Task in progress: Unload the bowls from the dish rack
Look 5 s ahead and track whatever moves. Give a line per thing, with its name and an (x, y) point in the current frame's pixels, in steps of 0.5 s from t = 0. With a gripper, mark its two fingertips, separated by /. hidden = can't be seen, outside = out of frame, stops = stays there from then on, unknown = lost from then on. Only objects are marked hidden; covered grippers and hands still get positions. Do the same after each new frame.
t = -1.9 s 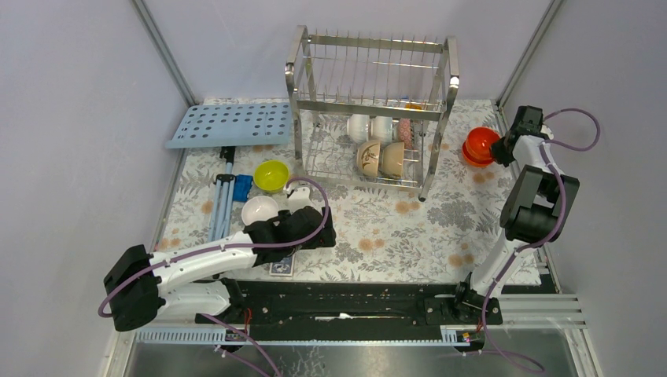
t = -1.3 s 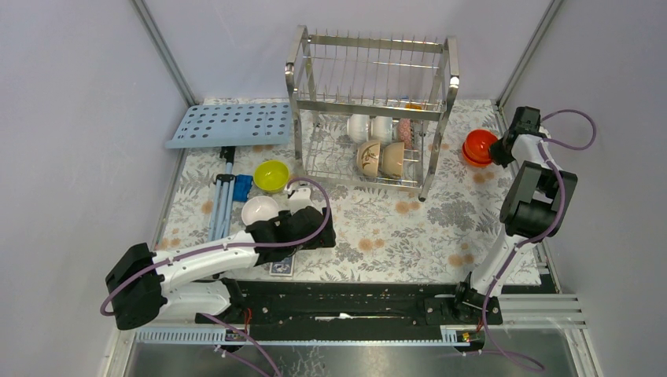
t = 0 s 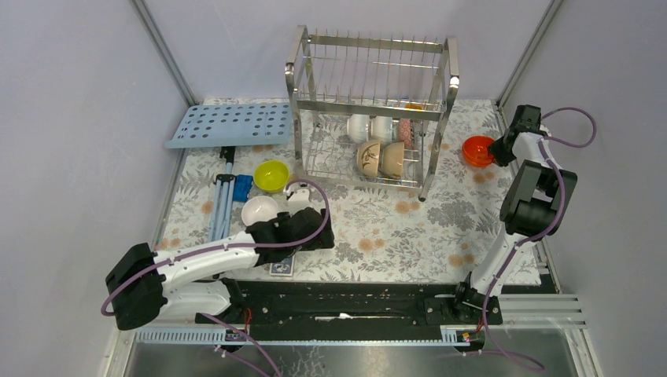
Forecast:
robot's left gripper: (303, 237)/(332, 235) (302, 237)/(331, 235) (302, 237)/(331, 235) (302, 237)/(331, 235) (302, 237)/(331, 235) (302, 235)/(331, 233) (300, 224)/(330, 223) (301, 220)/(331, 219) (294, 219)/(323, 218) (287, 221)/(315, 220) (289, 217)/(318, 217)
robot's right gripper: (491, 155)/(496, 161) (495, 154)/(500, 161) (498, 155)/(501, 159) (497, 158)/(499, 160) (494, 157)/(499, 163) (492, 122)/(499, 131) (455, 170)/(467, 177) (409, 218)/(422, 219) (366, 226)/(380, 222) (374, 179)/(394, 180) (382, 170)/(399, 173)

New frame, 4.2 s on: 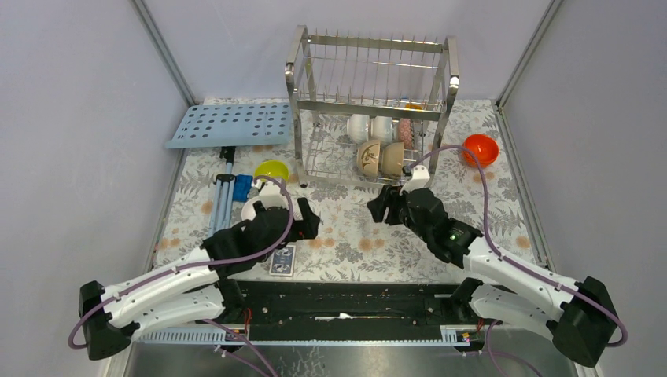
metal dish rack: (371, 117) (371, 117) (371, 117) (371, 117) (371, 117) (371, 117) (371, 117) (371, 117) (371, 117) (375, 120) (384, 128)
plain beige bowl: (393, 159) (393, 159) (393, 159) (393, 159) (393, 159) (393, 159) (393, 159) (393, 159) (393, 160) (396, 165) (400, 179)
beige floral bowl: (368, 158) (368, 158) (368, 158) (368, 158) (368, 158) (368, 158) (368, 158) (368, 158) (368, 159) (371, 163) (375, 174)
white bowl: (357, 128) (357, 128) (357, 128) (357, 128) (357, 128) (357, 128) (357, 128) (357, 128) (358, 128) (363, 132) (372, 141)
white bowl: (381, 129) (381, 129) (381, 129) (381, 129) (381, 129) (381, 129) (381, 129) (381, 129) (382, 130) (387, 134) (396, 147)
pink patterned bowl: (405, 132) (405, 132) (405, 132) (405, 132) (405, 132) (405, 132) (405, 132) (405, 132) (406, 133) (411, 138) (420, 155)
robot's left gripper: (289, 219)/(318, 218) (289, 217)/(317, 218) (285, 213)/(314, 213) (267, 191)/(297, 183) (275, 185)/(303, 179) (286, 188)/(312, 184) (295, 192)/(320, 191) stops
robot's right gripper: (369, 203)/(386, 202) (380, 173)/(398, 176) (395, 170)/(413, 172) (442, 175)/(459, 183) (427, 171)/(445, 180) (427, 170)/(437, 174) (433, 174)/(433, 174) (430, 169)/(448, 179) (427, 159)/(436, 163) (430, 167)/(439, 170) (430, 187)/(439, 190)

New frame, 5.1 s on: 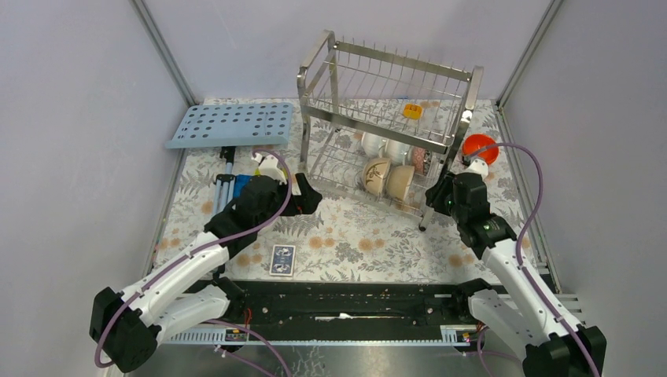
robot's left gripper: (294, 196)/(321, 195) (296, 195)/(322, 195) (298, 196)/(323, 196) (302, 202)/(325, 203) (311, 209)/(334, 210) stops
robot's right gripper: (427, 192)/(436, 195) (434, 198)/(452, 205) (454, 194)/(468, 208) (453, 169)/(453, 184) (431, 152)/(432, 165) (412, 161)/(414, 174) (404, 168)/(406, 176) (403, 170)/(403, 172) (402, 170)/(402, 172) (408, 165)/(408, 167) (416, 157)/(415, 158)

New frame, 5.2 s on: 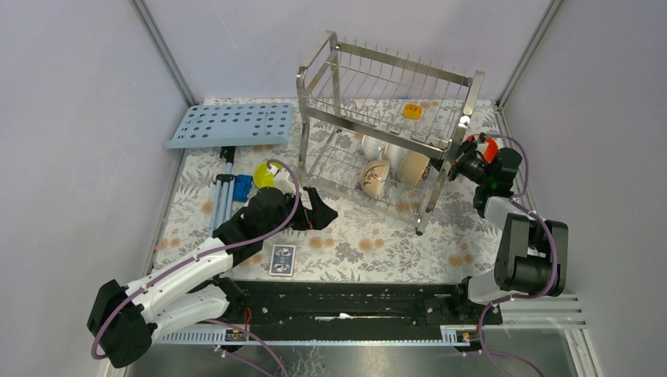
plain beige bowl: (414, 167) (437, 157) (460, 148) (505, 121) (493, 75) (396, 65) (323, 162) (347, 234) (361, 266) (358, 278) (354, 281)
robot's left gripper: (314, 212)/(337, 213) (311, 212)/(334, 213) (306, 214)/(329, 215) (302, 212)/(325, 214) (289, 208)/(315, 208) (271, 208)/(299, 206) (244, 201)/(274, 194) (250, 196)/(280, 193) (293, 218)/(317, 229) (320, 250)/(342, 266) (325, 256)/(337, 265)
robot's right gripper: (425, 151)/(424, 152) (454, 142)/(453, 143) (464, 145)/(464, 146) (514, 103)/(514, 105) (495, 64)/(496, 64) (379, 56)/(381, 56) (310, 180)/(312, 178) (338, 260)/(339, 258) (360, 291)/(360, 289) (358, 300)/(358, 298) (355, 302)/(355, 301)

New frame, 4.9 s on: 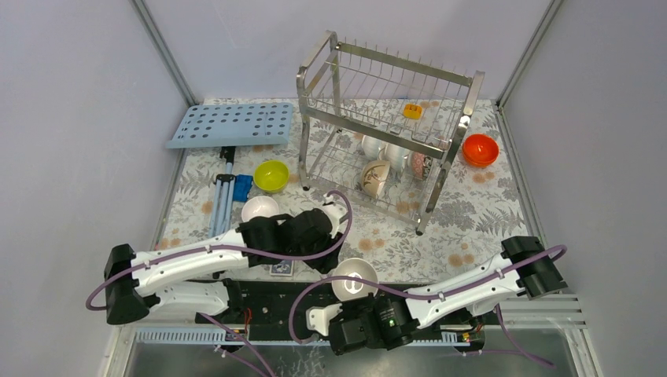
plain beige bowl: (354, 281) (352, 281) (349, 283) (346, 284) (337, 262) (328, 240) (319, 232) (315, 226) stops
robot's left gripper: (325, 255)/(337, 264) (324, 258)/(342, 273) (334, 274)/(337, 276) (333, 275)/(333, 275) (327, 256)/(327, 256) (313, 240)/(313, 240) (301, 235)/(302, 235) (297, 234)/(301, 232) (294, 233)/(310, 226) (290, 226)/(307, 220) (288, 223)/(305, 217)
robot's right gripper: (355, 302)/(355, 301) (353, 303)/(353, 301) (350, 304)/(350, 302) (347, 313)/(346, 292) (327, 319)/(336, 281) (324, 280)/(351, 253) (342, 266)/(375, 251) (345, 266)/(378, 253) (347, 267)/(379, 253) (343, 251)/(376, 233) (394, 187)/(431, 175)

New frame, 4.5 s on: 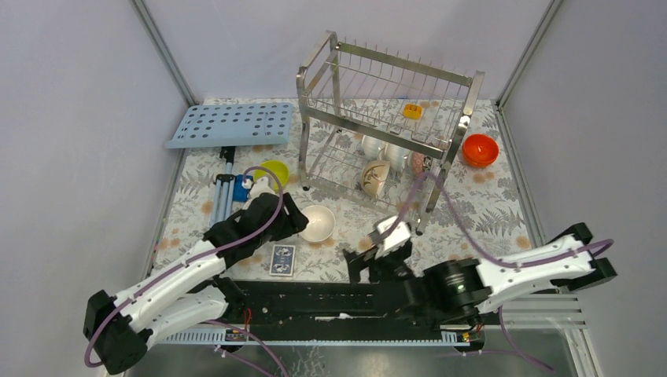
robot's right gripper: (344, 248)/(378, 230) (395, 184)/(432, 172) (424, 61)/(471, 64) (515, 119)/(539, 144) (467, 188)/(484, 206) (420, 209)/(436, 212) (408, 202)/(423, 204) (366, 214)/(385, 213) (365, 192)/(383, 194) (372, 187)/(386, 188) (372, 185)/(384, 186)

